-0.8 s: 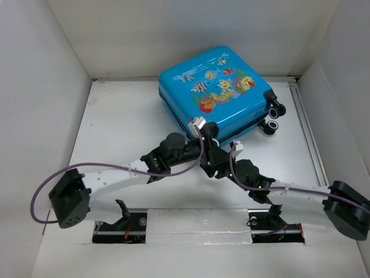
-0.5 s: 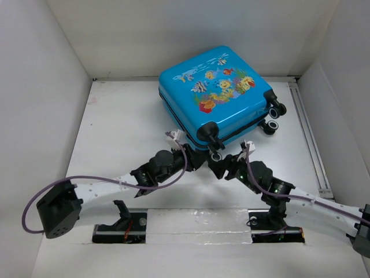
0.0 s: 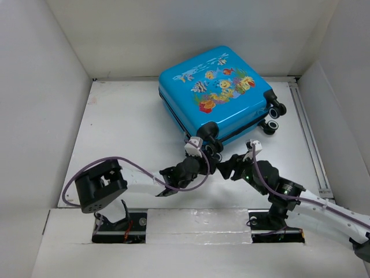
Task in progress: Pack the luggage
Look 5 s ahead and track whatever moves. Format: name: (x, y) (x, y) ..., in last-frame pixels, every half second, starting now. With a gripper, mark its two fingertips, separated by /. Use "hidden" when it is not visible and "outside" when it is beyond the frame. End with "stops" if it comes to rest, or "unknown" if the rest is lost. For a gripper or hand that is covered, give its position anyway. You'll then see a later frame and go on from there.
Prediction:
blue suitcase with fish pictures: (217, 97) (217, 97) (217, 96) (215, 97) (214, 97) (214, 97) (214, 97) (216, 98) (217, 99) (210, 98) (208, 97)
robot's left gripper: (208, 158)/(217, 159) (209, 149)/(219, 149) (210, 146)/(211, 146) (205, 146)/(206, 146) (202, 146)/(203, 146) (201, 146)/(202, 146) (200, 146)/(201, 146) (195, 147)/(196, 147) (182, 138)/(183, 138) (149, 130)/(158, 123) (133, 140)/(145, 128)
robot's right gripper: (216, 163)/(225, 161) (219, 163)/(227, 161) (218, 167)/(229, 163) (212, 141)/(231, 137) (198, 144)/(215, 137) (195, 141)/(209, 136) (196, 142)/(207, 137) (204, 143)/(215, 138) (205, 147)/(216, 142) (201, 154)/(201, 154) (200, 154)/(206, 150)

